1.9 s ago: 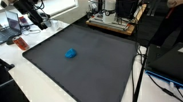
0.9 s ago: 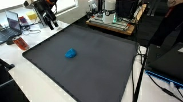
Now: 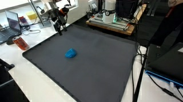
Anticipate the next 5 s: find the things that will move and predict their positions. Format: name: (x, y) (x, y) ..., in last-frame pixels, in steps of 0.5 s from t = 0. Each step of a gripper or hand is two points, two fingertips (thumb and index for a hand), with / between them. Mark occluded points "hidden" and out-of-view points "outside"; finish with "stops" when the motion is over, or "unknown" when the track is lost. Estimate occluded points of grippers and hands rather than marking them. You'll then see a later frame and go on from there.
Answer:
gripper: (62, 35)/(66, 32) (63, 38)/(68, 36) (64, 40)/(70, 39) (66, 42)/(73, 42) (69, 42)/(76, 44) (71, 44)/(78, 47) (68, 42)/(76, 46) (66, 41)/(74, 45) (65, 41)/(73, 46) (64, 43)/(71, 48) (60, 46)/(69, 51)

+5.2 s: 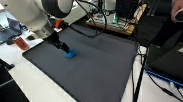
crumpled blue glove: (71, 53) (71, 53) (71, 53) (71, 53) (71, 53) (71, 53) (72, 53) (73, 52) (73, 49) (71, 41) (69, 25)
human hand: (177, 14)/(175, 22) (177, 14)/(174, 22) (177, 12)/(175, 19) (176, 9)/(175, 16) (175, 7)/(175, 14) (176, 6)/(176, 13) (177, 6)/(176, 12) outside outside outside outside
gripper: (59, 48)/(68, 52) (60, 51)/(69, 54) (62, 54)/(71, 55) (63, 54)/(73, 54) (63, 55)/(73, 54) (66, 54)/(75, 52) (68, 54)/(77, 51) (72, 52)/(76, 51) (73, 50)/(74, 49) (70, 40)/(71, 40) (69, 24)/(70, 24)

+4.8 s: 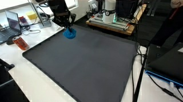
crumpled blue glove: (70, 33) (69, 13) (69, 6) (69, 1) hidden hidden hidden (82, 48) (83, 48) stops
gripper: (70, 32)/(71, 32) (69, 12)/(70, 12) outside outside outside outside outside outside outside (62, 1)/(77, 7) (65, 18)/(79, 23)

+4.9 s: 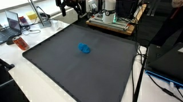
gripper: (64, 16)/(78, 21) (68, 28)/(81, 33) (72, 39)/(85, 44) (75, 41)/(87, 47) (76, 45)/(87, 51) (77, 47)/(88, 53) (78, 50)/(89, 56) (81, 52)/(91, 59) (82, 49)/(92, 56) (86, 47)/(96, 55) (89, 42)/(97, 50)

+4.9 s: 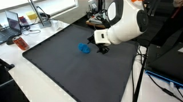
gripper: (89, 43)/(97, 51) (89, 38)/(96, 47) (88, 36)/(96, 44) (86, 36)/(96, 42) (86, 35)/(96, 40) (87, 36)/(97, 39) (87, 37)/(97, 38) (86, 35)/(97, 35) (84, 34)/(94, 32) (80, 33)/(90, 31) (77, 33)/(87, 31)

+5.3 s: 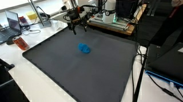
gripper: (76, 34)/(86, 32) (76, 36)/(85, 32) (77, 35)/(86, 31) (77, 35)/(86, 30) (74, 35)/(84, 30) (71, 39)/(80, 34) (68, 40)/(77, 37) (68, 40)/(77, 39) (73, 39)/(83, 41) (77, 40)/(87, 42) (80, 40)/(90, 43)

